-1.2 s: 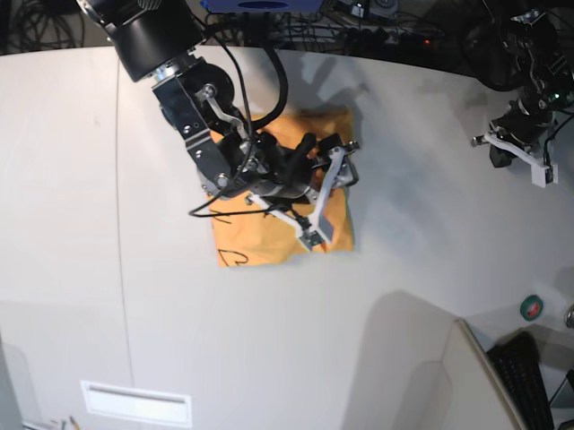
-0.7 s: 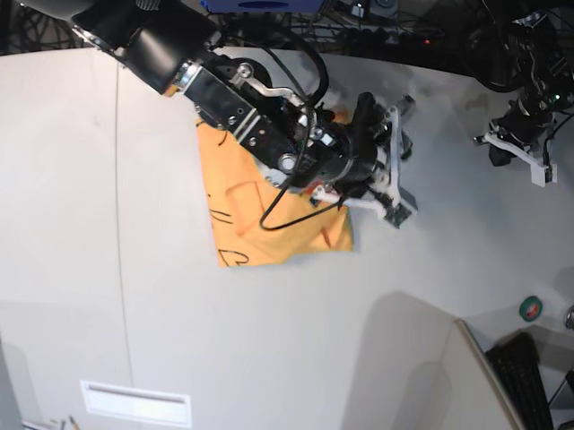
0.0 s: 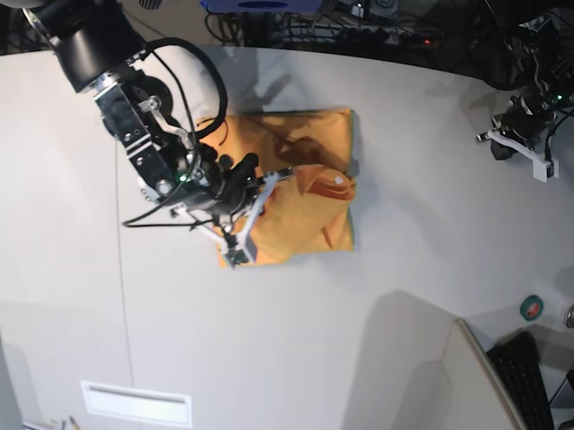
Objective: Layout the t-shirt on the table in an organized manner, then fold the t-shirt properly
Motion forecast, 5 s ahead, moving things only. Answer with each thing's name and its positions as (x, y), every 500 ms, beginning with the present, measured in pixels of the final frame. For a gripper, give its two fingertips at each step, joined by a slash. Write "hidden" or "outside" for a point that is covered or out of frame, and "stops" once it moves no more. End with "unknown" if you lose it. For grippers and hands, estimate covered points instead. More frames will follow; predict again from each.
orange t-shirt: (279, 185) (279, 185) (279, 185) (279, 185) (281, 186) (283, 186) (283, 186) (283, 186) (283, 185) (288, 182) (291, 157)
robot's left gripper: (496, 154)/(496, 154) (497, 154)/(497, 154) (497, 154)/(497, 154) (498, 154)/(498, 154) (498, 154)/(498, 154) (497, 153)/(497, 153) (481, 158)/(481, 158) (441, 176)/(441, 176) (389, 181)/(347, 184) (341, 185)/(331, 186) (341, 186)/(339, 183)
robot's right gripper: (262, 214)/(261, 214) (332, 150)/(331, 150) (284, 202)/(283, 203) (275, 198)/(274, 198) (341, 245)/(340, 245) (314, 182)/(313, 182) (327, 129)/(326, 130) (345, 145)/(344, 145) (225, 208)/(224, 209) (211, 200)/(210, 201) (138, 217)/(137, 217)

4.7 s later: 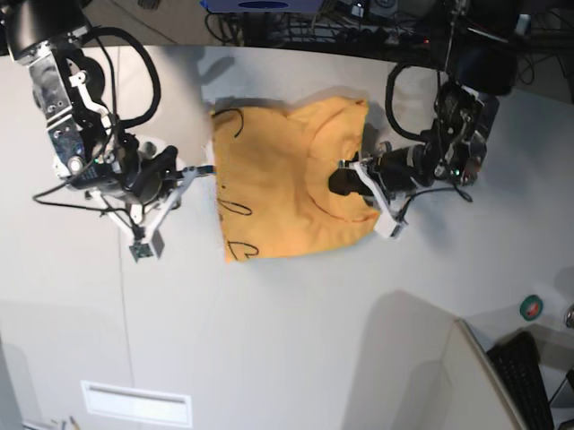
orange t-shirt: (291, 180) (291, 142) (262, 138) (250, 142) (248, 150) (250, 153) (251, 151) stops
robot's left gripper: (341, 186)/(337, 185) (311, 179)/(311, 174) (247, 182)/(248, 177) (241, 184)/(243, 179) (238, 225)/(242, 193) (265, 223)/(265, 223) (303, 126)/(303, 126) (300, 114)/(300, 114) (347, 127)/(347, 127) (400, 42)/(400, 42) outside
robot's right gripper: (176, 210)/(175, 211) (121, 213)/(121, 213) (102, 197)/(101, 197) (103, 196)/(102, 196) (104, 195)/(103, 195) (168, 153)/(167, 153) (204, 122)/(203, 122) (204, 111)/(203, 112) (152, 108)/(151, 108) (78, 33)/(77, 33) outside

